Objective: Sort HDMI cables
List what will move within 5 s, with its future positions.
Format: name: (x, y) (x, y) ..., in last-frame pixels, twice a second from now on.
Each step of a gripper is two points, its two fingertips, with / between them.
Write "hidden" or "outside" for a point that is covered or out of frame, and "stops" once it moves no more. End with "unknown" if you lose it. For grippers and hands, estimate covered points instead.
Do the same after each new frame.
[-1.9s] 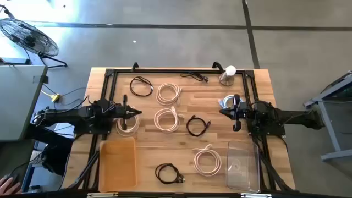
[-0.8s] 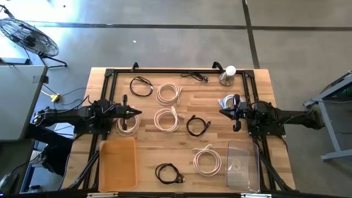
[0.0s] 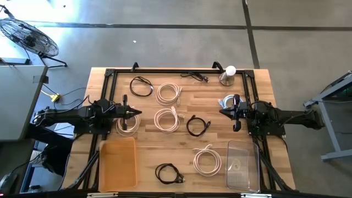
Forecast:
robot's right gripper: (219, 111)/(219, 111) (219, 111)/(219, 111) (219, 110)/(219, 110) (219, 112)/(219, 112) (224, 104)/(224, 104) (206, 95)/(206, 93) (192, 85)/(195, 77) (193, 81)/(196, 75) (194, 82)/(197, 75) (194, 81)/(197, 75) (196, 78)/(197, 78)

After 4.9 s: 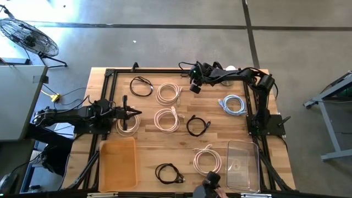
thin black cable: (194, 76) (194, 78) (183, 97) (172, 117) (167, 126) (167, 128) (168, 129) (168, 127) (158, 131) (141, 142) (128, 159)
robot's left gripper: (142, 113)/(142, 113) (142, 114)/(142, 114) (142, 118)/(142, 118) (140, 116)/(139, 121) (147, 115)/(146, 124) (167, 125)/(165, 133) (172, 130)/(171, 133) (172, 128)/(172, 129) (166, 122)/(166, 123) (141, 141)/(141, 142) (123, 158)/(123, 159)
robot's right gripper: (196, 79)/(197, 77) (197, 79)/(197, 78) (187, 92)/(187, 92) (179, 121)/(179, 120) (173, 125)/(172, 124) (173, 129)/(173, 128) (174, 132)/(174, 130) (175, 123)/(175, 119) (177, 122)/(178, 112) stops

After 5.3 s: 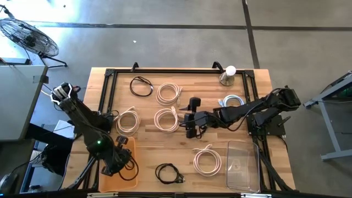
robot's left gripper: (123, 159)/(122, 161) (122, 155)/(121, 159) (119, 139)/(118, 142) (134, 129)/(134, 132) (135, 127)/(135, 130) (137, 128)/(137, 131) (149, 124)/(148, 127) (159, 126)/(157, 129) (164, 119)/(162, 125) (167, 120)/(164, 128) (167, 120)/(165, 128)
robot's right gripper: (178, 120)/(179, 110) (178, 124)/(178, 114) (178, 131)/(177, 121) (173, 131)/(171, 123) (173, 130)/(171, 122) (174, 126)/(172, 118) (177, 117)/(177, 108) (183, 125)/(182, 116) (185, 130)/(185, 121) (188, 129)/(187, 120) (190, 128)/(188, 119)

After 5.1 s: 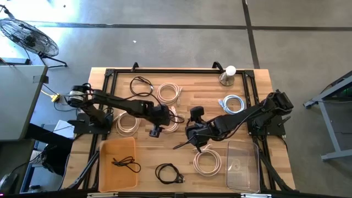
coiled white cable: (167, 119) (167, 119) (168, 117) (172, 120) (172, 122) (174, 123) (176, 125) (177, 127) (177, 129) (185, 124) (208, 130)
robot's left gripper: (167, 122)/(165, 129) (166, 126)/(164, 132) (168, 128)/(168, 129) (170, 134)/(170, 134) (170, 134)/(170, 134) (170, 135)/(170, 135) (171, 135)/(170, 136) (171, 135)/(170, 137) (172, 135)/(170, 138) (175, 131)/(171, 138) (174, 131)/(171, 137)
robot's right gripper: (190, 128)/(189, 119) (190, 128)/(189, 119) (191, 130)/(190, 121) (190, 140)/(187, 131) (184, 140)/(181, 133) (181, 133)/(179, 127) (179, 132)/(178, 128) (179, 132)/(178, 131) (179, 133)/(179, 131) (185, 128)/(185, 127) (209, 130)/(210, 128)

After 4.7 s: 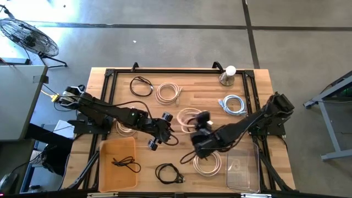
coiled white cable: (190, 120) (219, 137) (231, 147) (243, 156) (242, 159) stops
robot's left gripper: (174, 131)/(171, 137) (174, 131)/(171, 137) (174, 132)/(171, 138) (174, 133)/(170, 140) (173, 135)/(169, 141) (172, 135)/(169, 141) (163, 128)/(160, 135) (156, 128)/(154, 134) (155, 131)/(153, 138) stops
robot's right gripper: (195, 125)/(195, 124) (218, 138)/(218, 137) (239, 154)/(239, 153) (244, 157)/(245, 155) (241, 158)/(245, 151) (227, 127)/(231, 120) (204, 126)/(206, 118) (191, 133)/(192, 125) (193, 140)/(194, 133) (194, 138)/(195, 133) (193, 135)/(194, 135)

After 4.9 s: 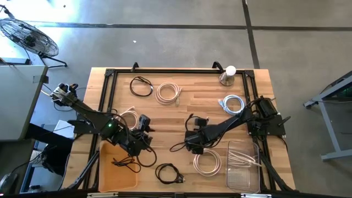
coiled black cable: (196, 125) (187, 133) (181, 139) (179, 140) (179, 140) (179, 140) (171, 139) (164, 139) (154, 138) (134, 142) (123, 151)
robot's left gripper: (155, 130)/(153, 137) (161, 133)/(158, 139) (167, 139)/(163, 142) (174, 142)/(170, 146) (176, 142)/(171, 146) (173, 143)/(172, 144) (172, 142)/(172, 142) (168, 140)/(167, 141) (148, 144)/(148, 145) (132, 150)/(131, 151) (118, 160)/(118, 161)
robot's right gripper: (194, 135)/(194, 134) (187, 141)/(187, 140) (180, 151)/(180, 150) (180, 150)/(179, 150) (180, 151)/(180, 150) (180, 151)/(180, 150) (179, 150)/(178, 146) (180, 152)/(179, 143) (180, 130)/(180, 121) (178, 120)/(178, 112) (177, 117)/(178, 110)

